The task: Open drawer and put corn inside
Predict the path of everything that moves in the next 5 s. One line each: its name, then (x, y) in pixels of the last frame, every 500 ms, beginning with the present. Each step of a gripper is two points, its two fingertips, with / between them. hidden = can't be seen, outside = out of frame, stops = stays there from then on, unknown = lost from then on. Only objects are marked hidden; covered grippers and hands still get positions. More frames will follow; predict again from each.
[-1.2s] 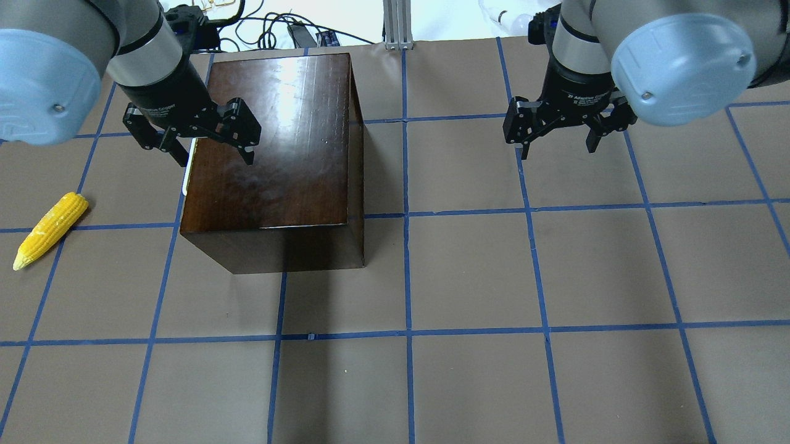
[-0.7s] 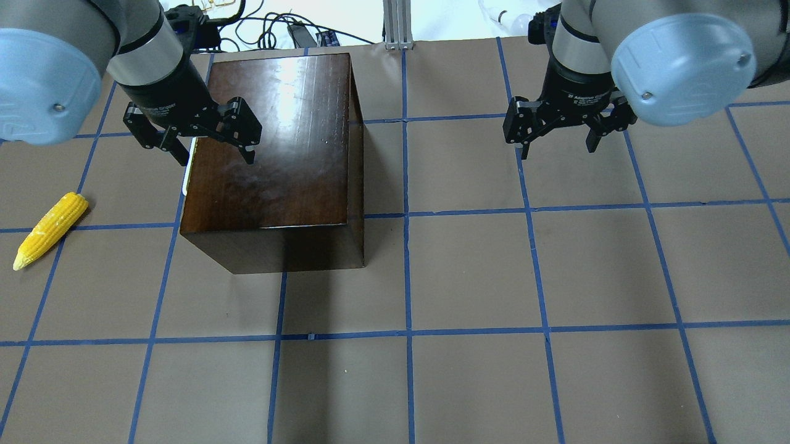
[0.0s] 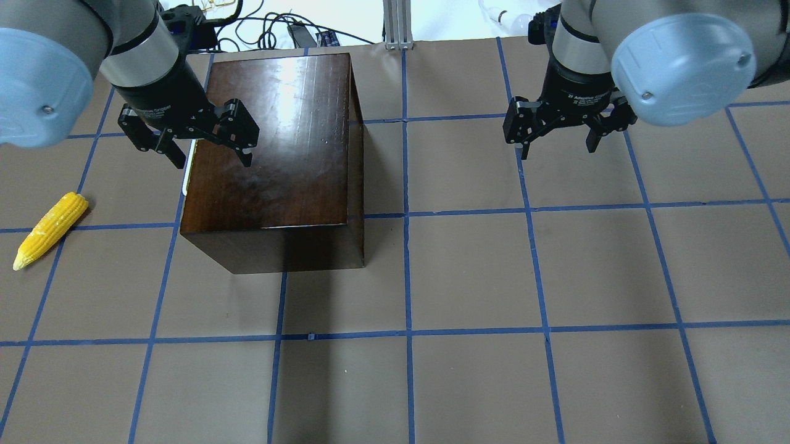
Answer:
robot's left gripper: (186, 164)/(247, 161) (183, 167)/(245, 165) (181, 167)/(243, 164) (182, 166)/(243, 163) (183, 167)/(245, 163) (180, 163)/(241, 159) (151, 155)/(212, 146) (113, 141)/(171, 130) (78, 137)/(129, 127) (83, 139)/(129, 134) (121, 144)/(159, 138)

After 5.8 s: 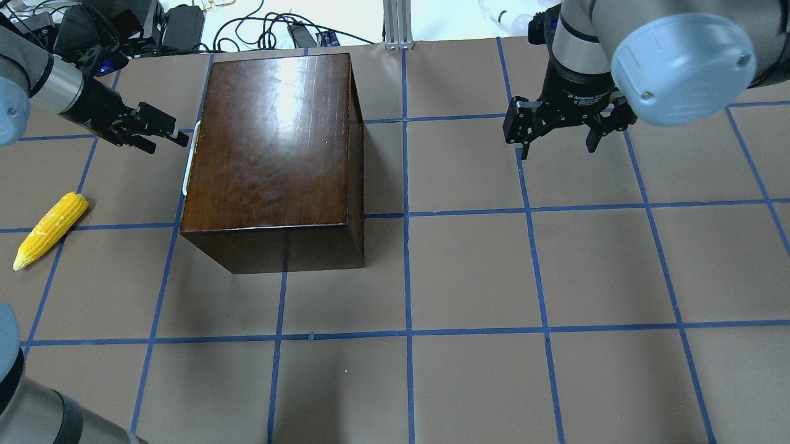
wooden drawer with white handle: (194, 158) (194, 158) (194, 158) (194, 158) (192, 158) (189, 159) (181, 162) (176, 163) (171, 165) (165, 165) (159, 165)
robot's left gripper: (158, 150)/(188, 143) (169, 158)/(197, 150) (174, 162)/(201, 154) (177, 166)/(204, 159) (178, 168)/(204, 161) (170, 167)/(196, 161) (156, 167)/(182, 162) (148, 166)/(174, 161) (140, 166)/(166, 162) (125, 166)/(151, 164) (115, 165)/(142, 164)

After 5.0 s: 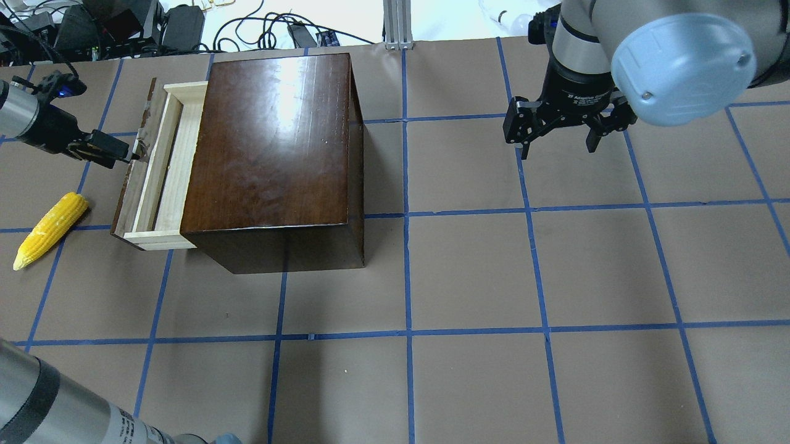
robot's left gripper: (115, 165)/(142, 164) (104, 166)/(131, 166) (96, 162)/(125, 161) (86, 155)/(116, 155) (42, 156)/(75, 157) (1, 168)/(36, 176) outside/(25, 201) (20, 203)/(46, 223) (40, 214)/(63, 233) (49, 217)/(70, 234) (54, 219)/(65, 227)

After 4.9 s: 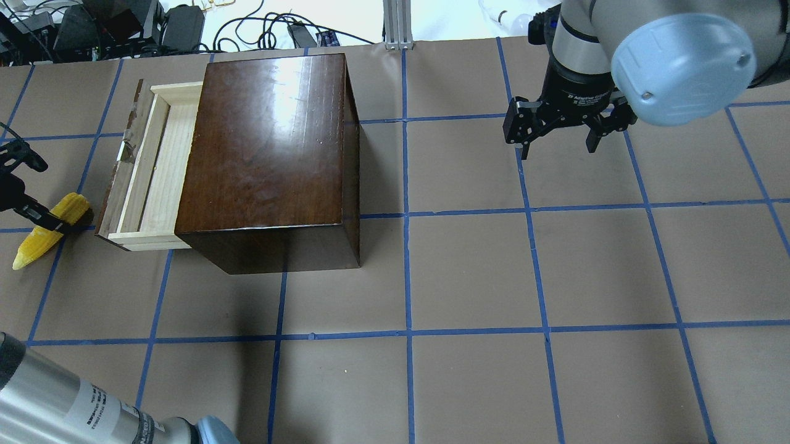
yellow corn cob: (51, 229) (35, 209) (26, 178) (20, 141) (37, 117) (90, 113) (127, 136) (147, 143) (163, 150) (168, 155) (169, 164)
robot's left gripper: (53, 219)/(68, 230) (42, 201)/(50, 207) (28, 173)/(37, 179) (13, 137)/(22, 140) (30, 110)/(42, 112) (92, 108)/(104, 108) (128, 132)/(140, 131) (147, 140)/(158, 138) (165, 147)/(175, 145) (168, 149)/(179, 147) (150, 144)/(186, 137)

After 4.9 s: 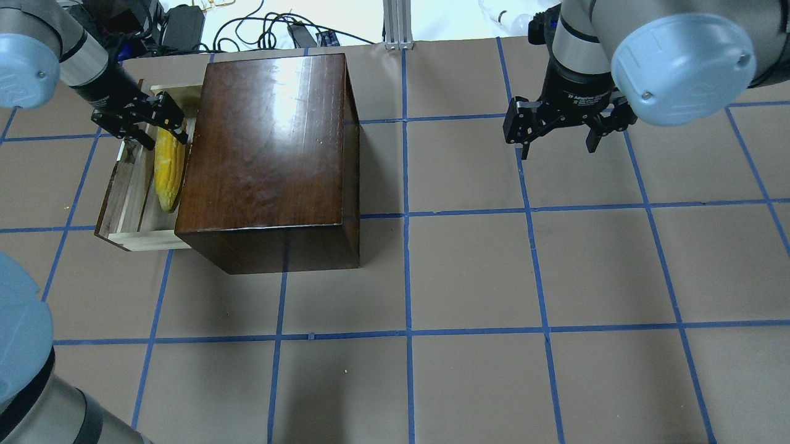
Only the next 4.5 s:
robot's left gripper: (156, 147)/(185, 141) (136, 133)/(179, 125) (119, 101)/(172, 96) (141, 92)/(201, 87) (187, 113)/(248, 108) (190, 140)/(252, 135) (186, 147)/(248, 143) (187, 146)/(249, 142) (196, 141)/(256, 138) (204, 138)/(264, 137)

